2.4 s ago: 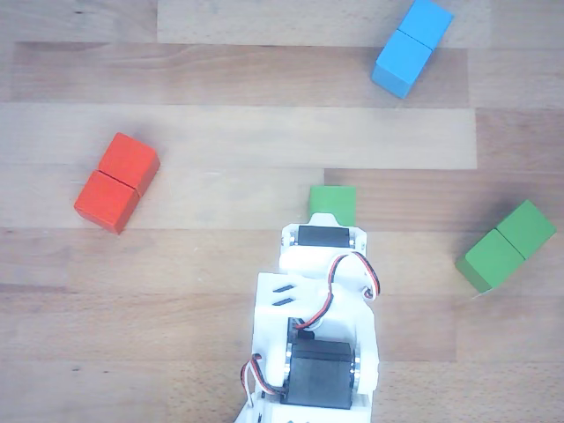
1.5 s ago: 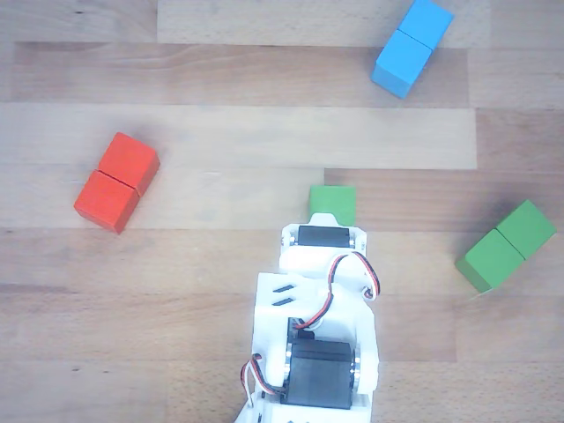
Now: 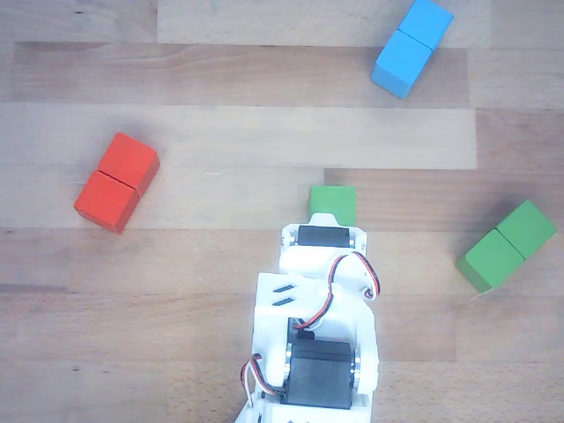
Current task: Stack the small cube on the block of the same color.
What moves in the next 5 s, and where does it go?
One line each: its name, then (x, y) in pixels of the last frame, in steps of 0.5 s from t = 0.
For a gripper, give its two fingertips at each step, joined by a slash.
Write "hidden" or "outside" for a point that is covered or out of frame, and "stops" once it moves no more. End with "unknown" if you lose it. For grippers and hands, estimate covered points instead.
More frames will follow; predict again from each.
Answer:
white robot gripper: (323, 215)/(323, 224) (323, 215)/(323, 224) (323, 215)/(323, 224) (328, 204)/(327, 213) (332, 192)/(331, 203) (334, 202)/(333, 214) (335, 186)/(333, 219) (336, 166)/(332, 227) (336, 162)/(332, 229) (336, 163)/(332, 229) (335, 174)/(332, 228)

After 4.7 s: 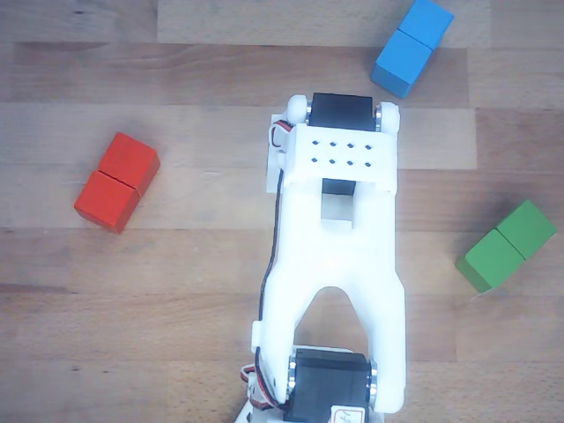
white robot gripper: (336, 164)/(332, 229) (335, 180)/(332, 228) (334, 188)/(332, 225) (367, 165)/(362, 203) (451, 149)/(436, 186) (537, 184)/(510, 214) (551, 196)/(521, 225) (547, 204)/(518, 232) (551, 202)/(516, 234) (559, 194)/(516, 234) (498, 152)/(465, 203)

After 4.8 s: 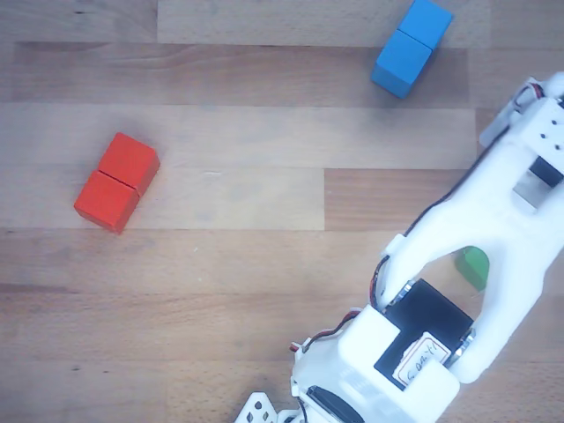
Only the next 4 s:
white robot gripper: (542, 172)/(501, 219) (432, 121)/(412, 179) (352, 103)/(347, 154) (326, 146)/(325, 169) (323, 194)/(323, 205) (325, 212)/(325, 221) stops

